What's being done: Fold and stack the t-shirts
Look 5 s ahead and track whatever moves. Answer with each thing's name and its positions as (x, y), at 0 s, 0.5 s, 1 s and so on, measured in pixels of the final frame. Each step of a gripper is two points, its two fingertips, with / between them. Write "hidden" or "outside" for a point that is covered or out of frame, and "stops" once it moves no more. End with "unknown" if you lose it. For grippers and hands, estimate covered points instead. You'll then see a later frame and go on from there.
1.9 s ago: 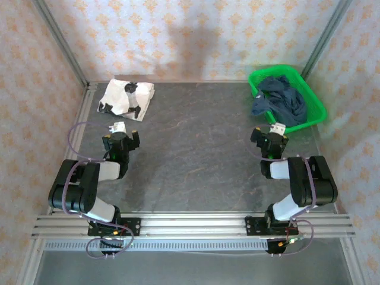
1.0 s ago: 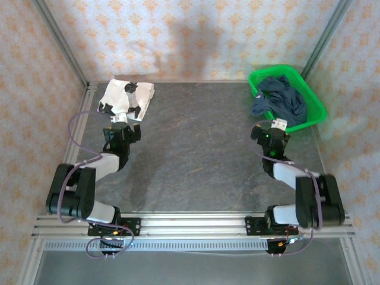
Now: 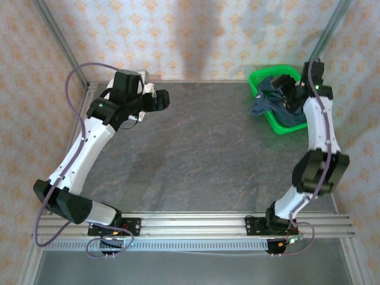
dark blue t-shirt: (281, 101) (281, 101) (281, 101) (281, 101) (278, 101) (270, 87) (249, 75) (217, 106) (193, 134) (201, 142) (203, 146)
robot's left gripper: (142, 100)/(165, 97) (148, 111)/(171, 111) (141, 118)/(165, 117) (138, 117)/(162, 116) (139, 123)/(163, 121) (149, 119)/(171, 118) (152, 115)/(173, 114) (144, 110)/(164, 110) (139, 132)/(158, 134) (145, 150)/(165, 150) (144, 158)/(166, 157)
robot's right gripper: (274, 86)/(284, 102) (283, 90)/(289, 101) (277, 98)/(280, 106) (279, 93)/(280, 97) (277, 82)/(277, 82) (261, 61)/(261, 62) (259, 5)/(259, 5) outside (212, 51)/(212, 51) (237, 79)/(237, 79) (250, 95)/(250, 95)

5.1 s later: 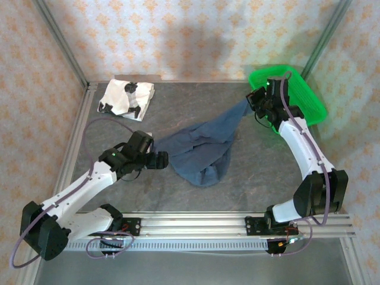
dark blue t-shirt: (203, 147) (203, 148) (203, 149) (195, 136) (192, 126) (210, 131) (222, 126) (232, 119) (241, 111) (213, 117) (186, 120)
robot's left gripper: (143, 159)/(164, 159) (145, 163)/(160, 163) (157, 149)/(161, 149) (154, 121)/(154, 121) (141, 104)/(141, 104) (156, 125)/(156, 125) (146, 152)/(146, 152) (166, 117)/(166, 117) (201, 99)/(201, 99) (157, 124)/(157, 124) (145, 116)/(145, 116)
robot's right gripper: (249, 97)/(249, 98) (250, 106)/(250, 106) (251, 113)/(251, 113) (252, 110)/(252, 110) (272, 72)/(272, 72) (275, 71)/(275, 71) (223, 90)/(223, 90) (259, 51)/(260, 52) (309, 32)/(310, 32) (231, 56)/(231, 56) (216, 51)/(216, 51)

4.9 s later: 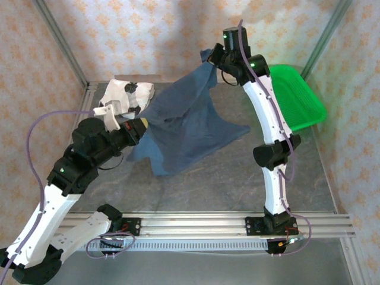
dark blue t-shirt: (183, 125) (201, 101) (232, 115) (226, 125) (205, 135) (185, 144) stops
robot's left gripper: (145, 120)/(145, 120) (156, 101)/(156, 101) (198, 92)/(198, 92) (159, 106)/(159, 106) (133, 131)/(133, 131) (113, 160)/(121, 152) (115, 167)/(129, 153) (128, 177)/(141, 167) (130, 172)/(140, 164) (135, 169)/(136, 168) (133, 142)/(133, 142)
robot's right gripper: (214, 56)/(214, 56) (265, 29)/(265, 29) (317, 15)/(317, 15) (229, 44)/(229, 44) (193, 71)/(201, 75) (206, 100)/(220, 105) (219, 148)/(234, 154) (219, 150)/(234, 157) (220, 156)/(235, 162) (222, 157)/(236, 164) (220, 163)/(231, 170)

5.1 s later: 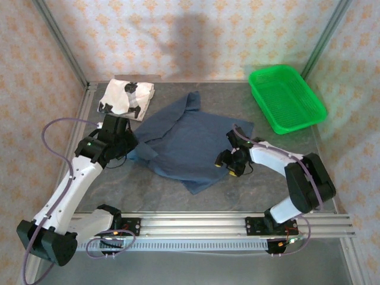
dark blue t-shirt: (187, 142) (188, 141) (190, 146) (192, 148) (185, 152) (183, 152) stops
robot's left gripper: (132, 142)/(132, 142) (128, 145)/(128, 145) (125, 145)/(125, 145) (123, 147)/(123, 147) (121, 163)/(121, 163) (124, 165)/(124, 165) (124, 164)/(124, 164) (125, 167)/(125, 167) stops
robot's right gripper: (219, 165)/(230, 172) (228, 158)/(228, 158) (241, 144)/(241, 145) (230, 141)/(230, 141) (188, 140)/(198, 139) (233, 149)/(241, 156) (224, 139)/(228, 145) (224, 143)/(226, 149) stops

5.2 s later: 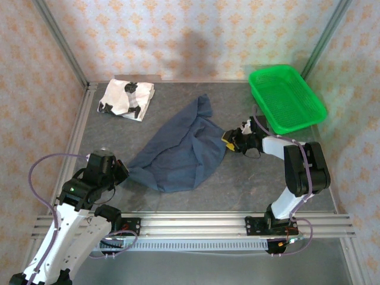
dark blue t-shirt: (181, 151) (181, 151) (188, 152) (193, 158) (194, 164) stops
robot's left gripper: (124, 170)/(124, 170) (124, 171)/(124, 171) (121, 169)/(121, 169) (120, 162)/(120, 162) (122, 165)/(122, 165) (123, 166)/(123, 166) (124, 168)/(124, 168) stops
robot's right gripper: (222, 139)/(226, 144) (223, 140)/(224, 141) (232, 136)/(232, 136) (241, 172)/(242, 173) (247, 171)/(251, 176) (244, 173)/(248, 178) (240, 172)/(244, 177) (240, 174)/(243, 177) (240, 177)/(244, 181) (240, 178)/(243, 181) (242, 176)/(242, 176)

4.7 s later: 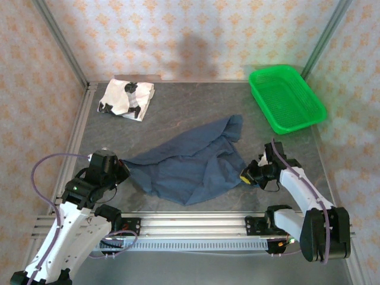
dark blue t-shirt: (194, 164) (194, 163) (205, 135) (185, 108) (178, 108) (160, 106) (156, 118) (177, 143) (184, 132) (170, 114) (151, 98)
robot's left gripper: (125, 169)/(125, 169) (125, 169)/(125, 169) (110, 118)/(110, 118) (78, 68)/(78, 68) (64, 40)/(64, 40) (19, 24)/(19, 24) (37, 21)/(37, 21) (119, 50)/(119, 50) (132, 63)/(132, 63) (135, 78)/(135, 78) (60, 28)/(60, 28)
robot's right gripper: (241, 177)/(242, 178) (242, 172)/(243, 172) (261, 97)/(261, 97) (284, 55)/(284, 56) (293, 42)/(293, 42) (294, 40)/(294, 40) (291, 47)/(291, 47) (266, 87)/(266, 87) (260, 90)/(260, 90) (255, 98)/(255, 98) (273, 76)/(273, 76)

